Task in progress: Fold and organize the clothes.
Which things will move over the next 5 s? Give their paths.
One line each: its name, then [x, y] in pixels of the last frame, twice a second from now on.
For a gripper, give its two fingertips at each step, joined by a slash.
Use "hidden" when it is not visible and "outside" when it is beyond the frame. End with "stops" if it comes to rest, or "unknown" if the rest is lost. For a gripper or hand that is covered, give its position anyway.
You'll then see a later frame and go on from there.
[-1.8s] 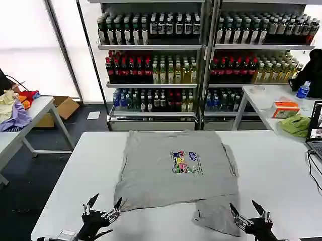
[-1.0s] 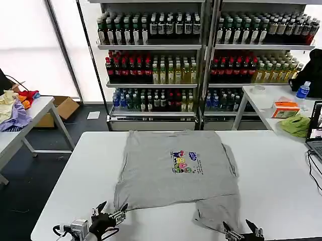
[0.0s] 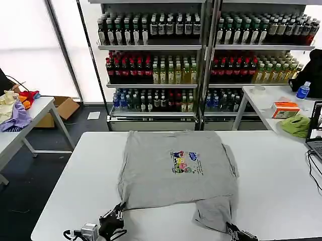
gray printed shirt: [179, 175] [174, 179] [172, 179] [171, 170] [171, 162] [171, 162] [171, 162] [171, 162] [171, 163] [169, 170] [169, 181]
robot's left gripper: [125, 205]/[125, 205] [118, 207]/[118, 207] [110, 202]/[111, 202] [120, 182]/[120, 182] [115, 167]/[131, 171] [107, 163]/[123, 167] [106, 175]/[122, 178] [117, 181]/[118, 181] [118, 181]/[118, 181] [113, 189]/[113, 189] [101, 211]/[119, 214]
robot's right gripper: [225, 220]/[225, 220] [221, 232]/[221, 232] [221, 210]/[221, 210] [229, 174]/[229, 174] [209, 160]/[225, 159] [210, 157]/[226, 157] [218, 174]/[226, 173] [220, 184]/[220, 184] [218, 186]/[218, 186] [221, 195]/[221, 195] [219, 209]/[237, 206]

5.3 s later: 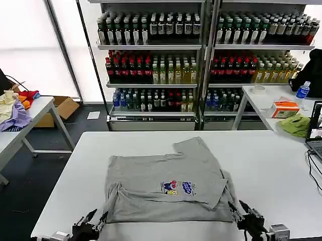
robot's left gripper: [93, 208]/[113, 211] [93, 184]/[111, 188] [101, 165]/[116, 168] [108, 156]/[122, 159] [116, 157]/[117, 157] [120, 158]/[120, 158] [116, 152]/[116, 152] stops
robot's right gripper: [227, 195]/[245, 192] [221, 158]/[237, 155] [205, 145]/[218, 142] [196, 141]/[205, 140] [195, 141]/[195, 141] [196, 140]/[196, 140] [198, 134]/[198, 134] [196, 137]/[210, 135] [194, 140]/[203, 139] [195, 143]/[195, 143] [193, 138]/[193, 138]

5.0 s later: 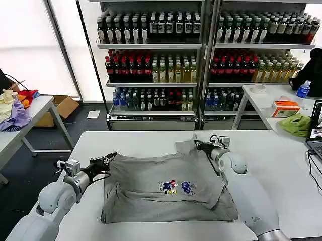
gray printed shirt: [170, 186] [170, 186] [170, 194] [171, 200] [171, 200] [171, 200] [171, 200] [167, 199] [139, 197] [129, 195] [139, 195]
robot's left gripper: [117, 152]/[117, 152] [113, 155]/[113, 155] [106, 171]/[107, 171] [96, 186]/[113, 192] [88, 189]/[106, 192] [99, 197]/[117, 197] [113, 201]/[113, 201] [114, 198]/[114, 198] [76, 180]/[76, 180] [67, 168]/[67, 168] [119, 168]/[119, 168]
robot's right gripper: [193, 138]/[193, 138] [206, 140]/[206, 140] [214, 170]/[214, 170] [218, 184]/[234, 183] [236, 172]/[254, 170] [230, 175]/[247, 173] [224, 178]/[241, 175] [225, 177]/[242, 174] [224, 176]/[240, 173] [221, 177]/[238, 173] [220, 180]/[237, 176]

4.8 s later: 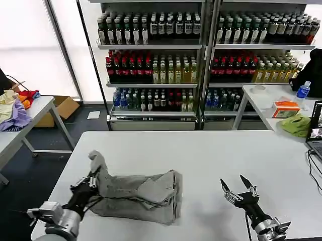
gray printed shirt: [135, 195] [146, 196] [147, 197] [147, 197] [147, 197] [147, 197] [122, 191] [97, 184] [91, 177] [114, 176] [134, 180]
robot's left gripper: [99, 165]/[99, 165] [142, 174]/[142, 174] [158, 181]/[175, 184] [127, 169]/[146, 171] [108, 182]/[127, 182] [126, 191]/[126, 191] [129, 188]/[129, 188] [88, 175]/[89, 174] [73, 157]/[73, 157] [112, 161]/[131, 162] [162, 173]/[179, 175]
robot's right gripper: [219, 179]/[236, 175] [221, 180]/[238, 177] [222, 178]/[240, 175] [219, 177]/[236, 174] [221, 178]/[237, 175] [223, 176]/[240, 173] [224, 176]/[241, 173] [225, 174]/[241, 171] [223, 173]/[240, 170] [221, 177]/[238, 175] [211, 179]/[228, 176]

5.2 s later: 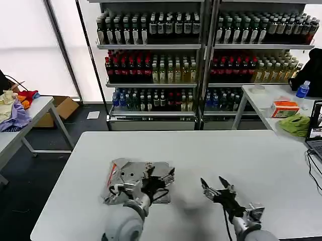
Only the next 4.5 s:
gray printed shirt: [138, 182] [141, 182] [145, 183] [161, 182] [183, 180] stops
robot's left gripper: [158, 166]/[175, 168] [113, 149]/[131, 148] [97, 147]/[116, 145] [89, 148]/[109, 145] [90, 149]/[109, 145] [90, 149]/[108, 146] [90, 152]/[109, 149] [92, 153]/[111, 150] [91, 154]/[111, 152] [98, 160]/[118, 160]
robot's right gripper: [199, 178]/[215, 176] [163, 183]/[163, 183] [155, 184]/[155, 184] [178, 179]/[178, 179] [200, 174]/[215, 170] [206, 163]/[221, 160] [174, 173]/[190, 169] [174, 160]/[190, 157] [221, 152]/[238, 151] [237, 167]/[255, 165]

